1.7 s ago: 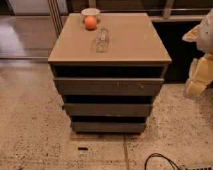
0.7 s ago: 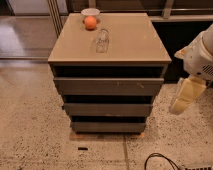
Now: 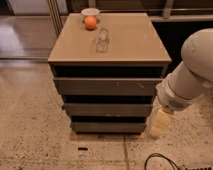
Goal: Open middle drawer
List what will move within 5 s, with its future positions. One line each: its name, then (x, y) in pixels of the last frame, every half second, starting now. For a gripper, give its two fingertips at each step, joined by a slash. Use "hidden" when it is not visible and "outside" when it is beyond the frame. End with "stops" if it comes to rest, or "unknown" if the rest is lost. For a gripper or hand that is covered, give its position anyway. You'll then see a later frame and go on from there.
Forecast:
robot gripper: (156, 87)/(153, 137) (151, 92)/(146, 141) (142, 96)/(133, 142) (137, 98)/(124, 139) (136, 101)/(121, 138) (134, 104)/(120, 138) (129, 105)/(116, 137) (126, 107)/(112, 137) (126, 106)/(113, 136) (124, 104)/(114, 133) (122, 102)/(116, 132)

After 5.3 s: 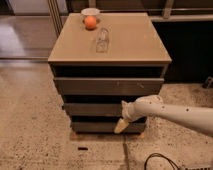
grey drawer: (108, 107) (108, 107) (108, 107) (108, 107) (108, 107) (108, 110) (108, 111) (108, 112) (108, 114) (108, 115) (108, 116)
robot gripper: (122, 101)/(116, 132) (123, 100)/(115, 129) (123, 99)/(115, 126) (122, 99)/(113, 125) (115, 100)/(106, 126) (113, 106)/(105, 130) (112, 109)/(104, 134) (112, 112)/(105, 137) (112, 114)/(105, 140) (114, 119)/(106, 146) (117, 124)/(109, 152)

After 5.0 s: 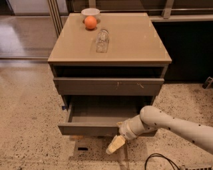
grey drawer: (108, 116) (108, 116) (108, 116) (108, 117) (108, 119) (108, 121) (108, 124) (108, 124) (108, 124) (108, 127) (108, 129)
robot gripper: (117, 124)/(109, 152) (115, 119)/(107, 146) (115, 119)/(106, 146) (114, 122)/(106, 148) (114, 125)/(106, 150) (115, 131)/(108, 157) (115, 137)/(110, 163) (115, 137)/(109, 163) (115, 137)/(109, 164) (116, 142)/(110, 168) (119, 146)/(113, 169)

